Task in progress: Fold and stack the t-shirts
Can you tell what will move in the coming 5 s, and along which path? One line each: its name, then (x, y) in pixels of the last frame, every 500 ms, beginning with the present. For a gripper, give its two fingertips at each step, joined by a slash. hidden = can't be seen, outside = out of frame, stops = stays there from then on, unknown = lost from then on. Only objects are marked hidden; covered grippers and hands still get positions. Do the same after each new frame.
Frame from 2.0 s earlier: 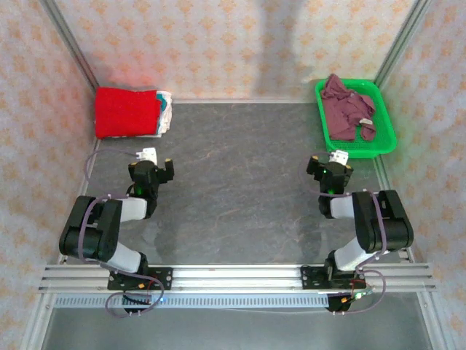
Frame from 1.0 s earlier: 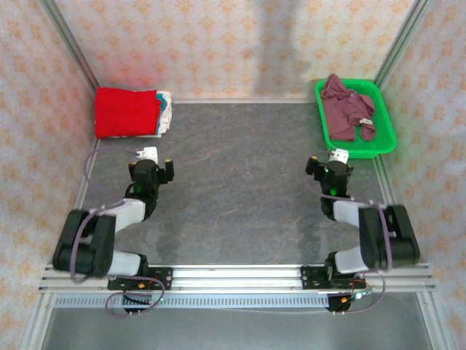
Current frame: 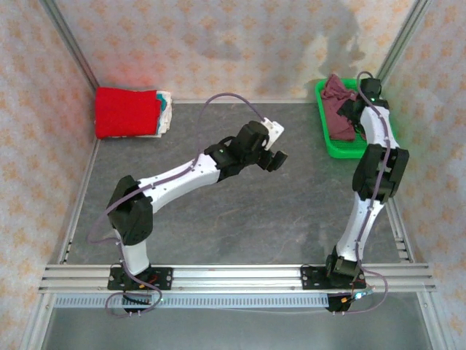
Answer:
maroon t-shirt with star print: (346, 109) (346, 109) (346, 109) (346, 109) (346, 109) (346, 109) (346, 109) (346, 109) (347, 106) (349, 103) (343, 94)
left gripper: (267, 137)/(286, 155) (258, 145)/(278, 163) (252, 149)/(273, 166) (246, 147)/(268, 163) (238, 146)/(263, 160) (230, 144)/(257, 157) (228, 143)/(256, 156) (230, 143)/(257, 156) (227, 140)/(255, 151) (224, 135)/(253, 145) (217, 132)/(249, 140)
right gripper: (340, 113)/(360, 129) (341, 119)/(360, 131) (349, 122)/(366, 134) (348, 122)/(365, 134) (349, 122)/(366, 133) (352, 121)/(368, 131) (353, 123)/(365, 130) (353, 126)/(359, 130) (356, 111)/(360, 114) (359, 92)/(363, 95) (355, 67)/(358, 70)

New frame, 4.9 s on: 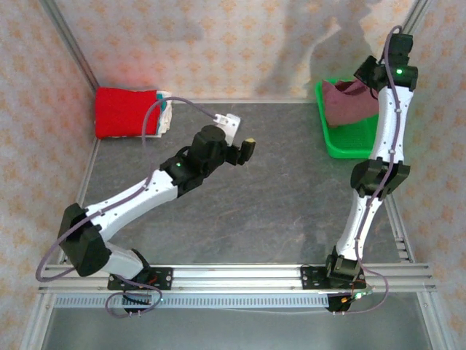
maroon t-shirt with star print: (350, 101) (315, 67) (228, 173) (224, 190) (223, 189) (214, 187) (208, 184) (206, 182) (206, 174) (226, 132) (227, 148)
left gripper: (221, 132)/(252, 140) (202, 133)/(238, 140) (177, 144)/(207, 148) (189, 163)/(208, 169) (199, 178)/(208, 189) (184, 173)/(190, 178) (174, 167)/(178, 168) (172, 161)/(175, 162) (166, 149)/(170, 150) (135, 125)/(140, 125) (145, 121)/(149, 122)
right gripper: (362, 77)/(366, 79) (327, 30)/(330, 34) (259, 109)/(274, 120) (250, 152)/(264, 162) (241, 153)/(255, 166) (248, 142)/(262, 152) (248, 139)/(259, 145) (239, 146)/(243, 150) (244, 140)/(247, 144) (299, 94)/(301, 98) (296, 108)/(299, 111)

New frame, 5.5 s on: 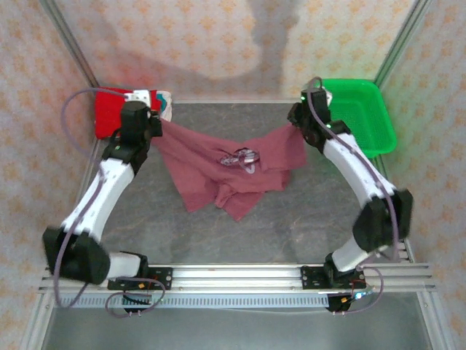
left gripper: (154, 118)/(158, 119) (160, 154)/(177, 160) (175, 176)/(187, 185) (181, 181)/(189, 190) (186, 197)/(191, 204) (185, 194)/(191, 202) (183, 191)/(191, 201) (181, 190)/(189, 201) (185, 194)/(192, 203) (190, 199)/(194, 205) (189, 196)/(191, 199)
right gripper: (293, 121)/(296, 124) (288, 141)/(303, 150) (287, 155)/(301, 166) (290, 157)/(301, 168) (273, 148)/(287, 157) (255, 162)/(267, 171) (237, 176)/(247, 185) (213, 200)/(222, 211) (215, 201)/(221, 208) (219, 194)/(222, 198) (235, 180)/(238, 184)

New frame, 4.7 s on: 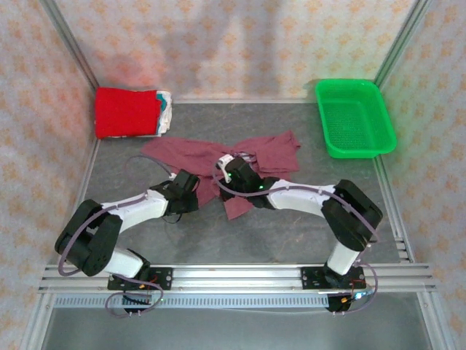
maroon t-shirt with star print: (227, 168) (226, 165) (227, 176) (239, 165) (242, 159) (229, 176) (229, 176) (229, 176) (229, 175) stops
left gripper: (193, 202)/(195, 205) (186, 192)/(189, 195) (134, 150)/(138, 151) (114, 143)/(118, 144) (134, 150)/(137, 152) (154, 161)/(157, 164) (150, 164)/(153, 167) (150, 166)/(153, 169) (145, 168)/(148, 171) stops
right gripper: (221, 189)/(224, 192) (245, 174)/(247, 179) (285, 144)/(286, 149) (316, 106)/(317, 111) (296, 98)/(303, 105) (252, 162)/(264, 174) (234, 229)/(242, 246) (224, 243)/(232, 261) (234, 224)/(243, 241) (234, 217)/(244, 234) (228, 229)/(234, 242)

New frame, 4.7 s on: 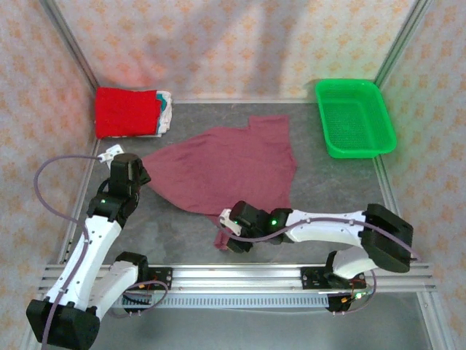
maroon t-shirt with star print: (226, 174) (226, 172) (226, 171) (222, 167) (191, 170) (218, 180) (233, 178) (234, 177) (234, 177) (235, 176) (237, 167)
left gripper: (142, 166)/(145, 169) (142, 169)/(145, 172) (143, 171)/(146, 174) (134, 159)/(138, 162) (94, 137)/(99, 139) (84, 134)/(89, 135) (139, 127)/(144, 129) (154, 128)/(168, 126) (167, 144)/(176, 142) (180, 156)/(183, 156) (185, 142)/(189, 142)
right gripper: (225, 232)/(233, 249) (230, 228)/(235, 239) (234, 224)/(237, 228) (247, 194)/(250, 198) (295, 156)/(297, 160) (340, 129)/(341, 134) (301, 94)/(304, 99) (281, 80)/(300, 85) (282, 120)/(294, 123) (285, 156)/(288, 158) (285, 144)/(288, 147)

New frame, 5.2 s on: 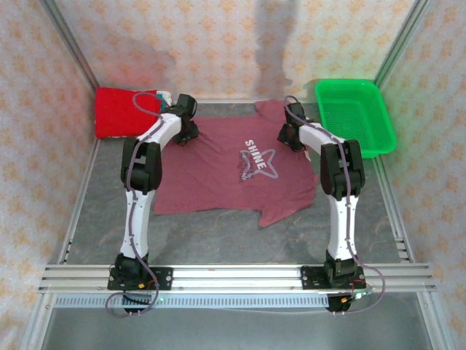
maroon t-shirt with star print: (237, 163) (238, 172) (240, 169) (237, 160) (236, 160) stops
left gripper: (188, 136)/(191, 136) (188, 148)/(191, 148) (197, 136)/(200, 135) (179, 140)/(195, 131) (156, 179)/(172, 170) (149, 197)/(161, 190) (153, 201)/(160, 197) (156, 203)/(159, 201) (156, 192)/(159, 190) stops
right gripper: (285, 139)/(288, 141) (289, 151)/(293, 154) (292, 149)/(296, 152) (281, 133)/(297, 147) (290, 159)/(304, 171) (292, 170)/(305, 181) (289, 170)/(302, 182) (288, 174)/(302, 186) (299, 190)/(312, 203) (295, 198)/(303, 206) (293, 177)/(296, 181)

